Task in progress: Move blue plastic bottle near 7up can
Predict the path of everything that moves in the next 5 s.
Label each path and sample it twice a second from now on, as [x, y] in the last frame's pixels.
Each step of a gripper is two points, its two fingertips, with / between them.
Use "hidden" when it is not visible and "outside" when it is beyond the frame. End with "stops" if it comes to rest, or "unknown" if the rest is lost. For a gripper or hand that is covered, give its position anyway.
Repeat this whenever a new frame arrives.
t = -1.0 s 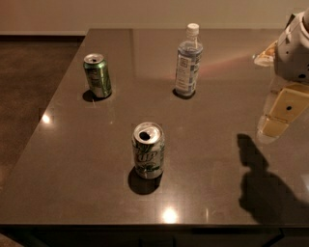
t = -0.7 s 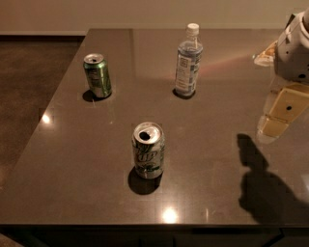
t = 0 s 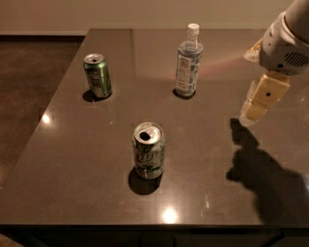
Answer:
clear plastic bottle with blue label: [188, 63] [188, 63] [188, 63] [188, 63] [188, 63] [188, 63] [190, 63] [192, 64] [194, 64] [186, 75] [178, 88]
robot gripper: [245, 123]/[245, 56] [230, 104]/[240, 47] [217, 85]/[236, 37] [201, 77]/[223, 35] [188, 73]/[212, 37] [184, 70]/[200, 43] [184, 68]/[195, 47] [186, 67]/[195, 50] [189, 66]/[195, 52] [182, 78]/[188, 62] [177, 92]/[182, 72]

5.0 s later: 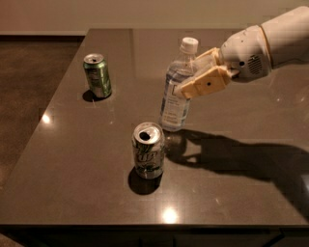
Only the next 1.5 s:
clear plastic bottle with blue label: [178, 88] [178, 101] [177, 114] [177, 122]
robot gripper: [177, 92]/[182, 72] [176, 107]/[182, 84] [175, 121]/[181, 96] [175, 129]/[180, 102]

